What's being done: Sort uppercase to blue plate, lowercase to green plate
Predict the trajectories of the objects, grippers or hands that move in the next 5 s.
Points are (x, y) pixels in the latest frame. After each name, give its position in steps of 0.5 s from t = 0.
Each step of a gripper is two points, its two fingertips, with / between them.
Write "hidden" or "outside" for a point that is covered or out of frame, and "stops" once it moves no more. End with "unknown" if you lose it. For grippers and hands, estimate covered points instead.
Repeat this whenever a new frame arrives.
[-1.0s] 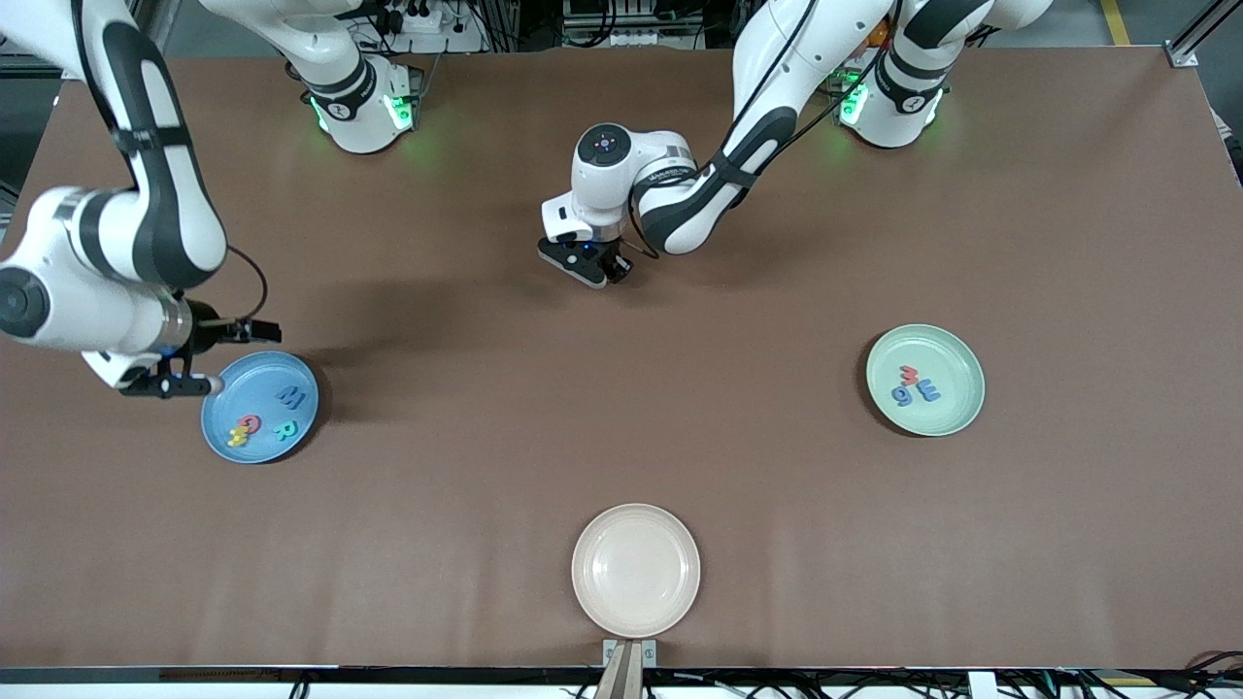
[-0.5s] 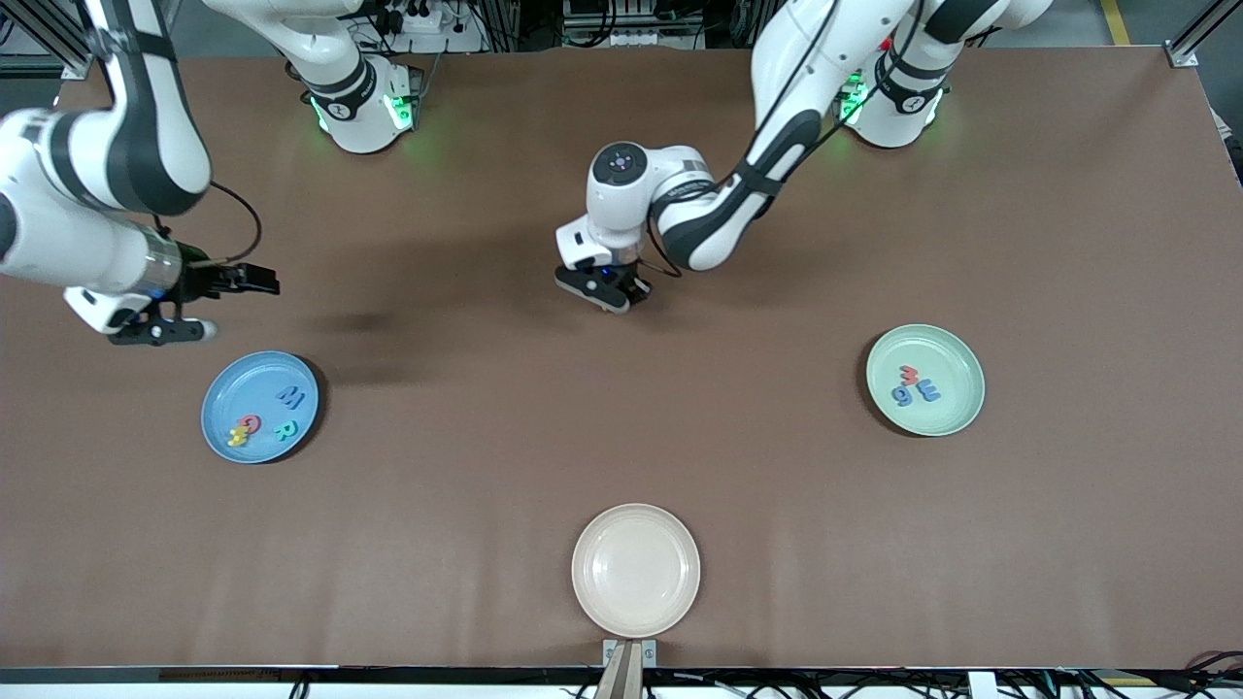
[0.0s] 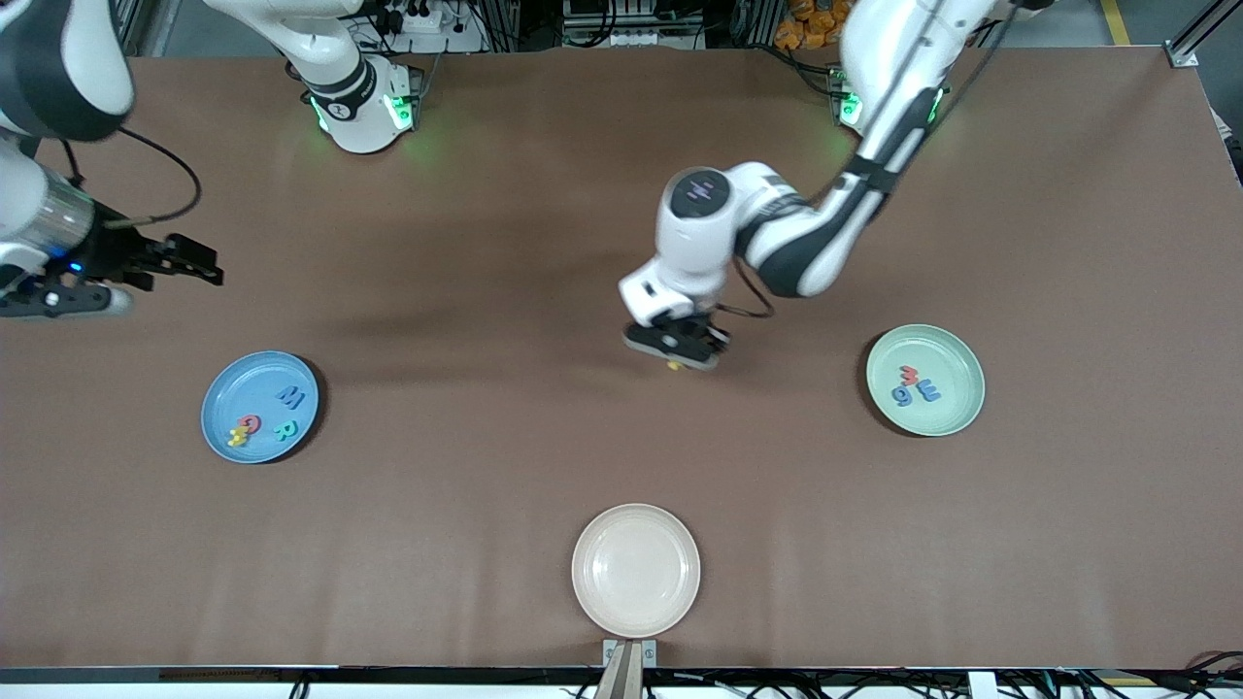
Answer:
small yellow letter: (674, 363) hidden hidden hidden hidden hidden (938, 417) stops
robot's left gripper: (673, 359)/(688, 363) (816, 406)/(832, 412) (944, 421)/(959, 429) (949, 406)/(964, 413) (921, 392)/(950, 405) (897, 370)/(959, 395) (923, 318)/(1002, 345) (966, 284)/(1051, 305) (992, 273)/(1074, 287) (991, 253)/(1073, 266) (1000, 240)/(1084, 253)
robot's right gripper: (155, 284)/(219, 279) (88, 256)/(162, 251) (57, 237)/(137, 237) (60, 231)/(136, 236) (42, 233)/(123, 239) stops

